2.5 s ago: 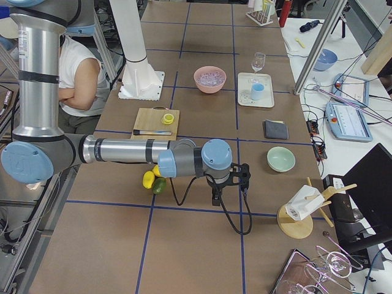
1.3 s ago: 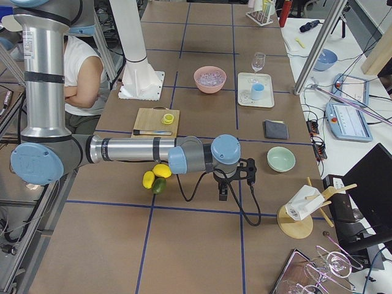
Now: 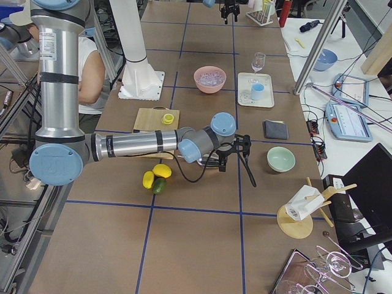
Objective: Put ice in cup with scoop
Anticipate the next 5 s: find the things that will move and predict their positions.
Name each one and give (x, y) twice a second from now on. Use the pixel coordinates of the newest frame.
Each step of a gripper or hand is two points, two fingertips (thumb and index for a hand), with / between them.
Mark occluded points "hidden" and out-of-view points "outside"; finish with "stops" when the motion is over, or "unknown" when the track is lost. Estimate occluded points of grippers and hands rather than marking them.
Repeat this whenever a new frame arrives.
metal scoop: (207, 159) (207, 159) (207, 159) (207, 159) (207, 159) (212, 155) (217, 150) (221, 146) (235, 136) (244, 125) (237, 115)
robot's left gripper: (235, 22)/(226, 25) (235, 26)/(225, 28) (234, 29)/(224, 31) stops
robot's right gripper: (224, 150)/(223, 168) (211, 141)/(210, 158) (197, 138)/(195, 153) (194, 146)/(192, 161) (192, 149)/(190, 163) (191, 152)/(190, 162) (191, 156)/(191, 159) (203, 145)/(203, 149) (222, 133)/(222, 137) (228, 132)/(230, 135) (230, 121)/(233, 124)

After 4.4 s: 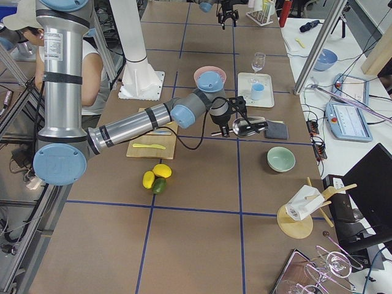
metal scoop: (246, 127) (239, 118) (231, 108) (225, 100) (218, 92) (214, 86) (211, 82) (208, 78) stops
robot's left gripper: (235, 28)/(224, 30) (234, 29)/(224, 31) (231, 41)/(220, 42) (224, 57)/(212, 58) (220, 62)/(208, 62) (219, 66)/(206, 67) (217, 70)/(204, 69) stops
robot's right gripper: (227, 132)/(228, 136) (233, 122)/(236, 125) (219, 118)/(223, 120) (212, 106)/(215, 107) (209, 98)/(213, 99) (207, 95)/(211, 96) (202, 93)/(206, 94) (200, 89)/(204, 90) (202, 83)/(206, 84) (207, 81)/(211, 82) (207, 80)/(211, 80)

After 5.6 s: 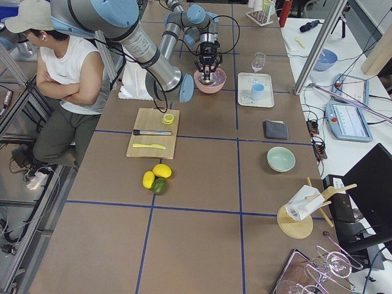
robot's right gripper: (205, 81)/(209, 81) (205, 81)/(209, 81) (206, 80)/(210, 80) (207, 80)/(211, 80) (207, 82)/(210, 82) (207, 88)/(211, 88) (206, 90)/(210, 90) (207, 90)/(210, 90) (206, 92)/(209, 92) stops

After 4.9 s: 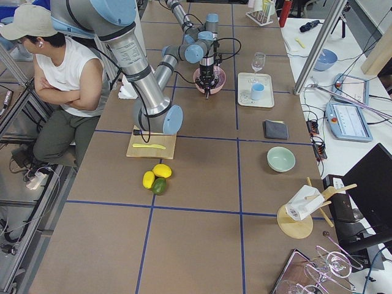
metal scoop: (208, 84) (211, 81) (217, 78) (226, 78) (235, 80) (242, 84) (244, 86) (247, 87) (249, 89) stops
hand on the left: outside outside outside outside outside outside outside outside (47, 140)/(38, 147) (39, 139)/(31, 144) (30, 138)/(24, 141)
hand on the right: outside outside outside outside outside outside outside outside (48, 101)/(43, 107) (59, 120)/(54, 126) (71, 140)/(66, 145)
robot's left gripper: (216, 70)/(204, 70) (217, 70)/(204, 70) (218, 68)/(206, 68) (223, 61)/(210, 62) (235, 46)/(223, 49) (244, 30)/(233, 34) (248, 19)/(239, 25) (250, 17)/(241, 23) stops
robot's right gripper: (206, 95)/(209, 95) (208, 91)/(211, 91) (212, 86)/(216, 86) (218, 85)/(221, 86) (224, 93)/(227, 94) (230, 93)/(233, 95) (237, 88)/(240, 90) (237, 91)/(240, 93) (239, 95)/(241, 96) (241, 93)/(244, 94) (242, 91)/(245, 92)

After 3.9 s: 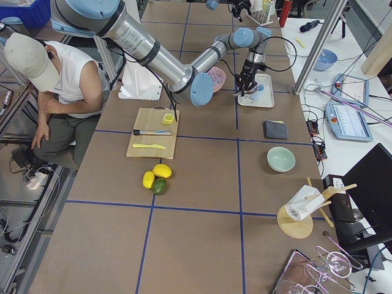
metal scoop: (249, 89) (250, 88) (251, 88) (252, 88) (251, 85) (252, 84) (253, 84) (254, 84) (253, 84) (255, 92) (260, 105)
hand on the left: (48, 140)/(39, 148) (40, 139)/(32, 145) (31, 138)/(25, 142) (23, 137)/(18, 139) outside outside outside outside outside outside outside
hand on the right: (47, 99)/(42, 105) (58, 119)/(53, 124) (69, 138)/(65, 143) (81, 157)/(76, 162) (66, 196)/(62, 204) outside outside outside outside outside outside
robot's right gripper: (238, 95)/(241, 96) (241, 93)/(244, 95) (242, 91)/(245, 92) (242, 92)/(246, 93) (243, 89)/(247, 90) (245, 88)/(248, 89) (246, 88)/(250, 89) (247, 89)/(251, 89) (248, 88)/(252, 89) (246, 95)/(250, 96) (247, 115)/(251, 116)

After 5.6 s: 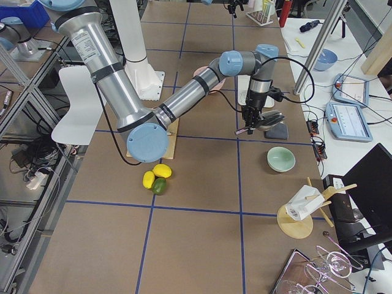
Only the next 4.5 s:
metal scoop: (265, 122) (250, 137) (235, 150) (222, 155) (213, 160) (209, 163) stops
robot's left gripper: (242, 11)/(236, 18) (243, 3)/(237, 11) outside/(240, 2) outside/(237, 2) outside/(237, 2) outside/(237, 2) outside/(238, 2) outside/(238, 2) outside/(236, 3) outside
robot's right gripper: (246, 132)/(249, 134) (233, 142)/(235, 145) (213, 156)/(213, 160) (201, 159)/(201, 162) (193, 160)/(192, 163) (190, 162)/(189, 166) (191, 159)/(189, 169) (202, 149)/(200, 164) (216, 152)/(216, 169) (216, 177)/(218, 197)

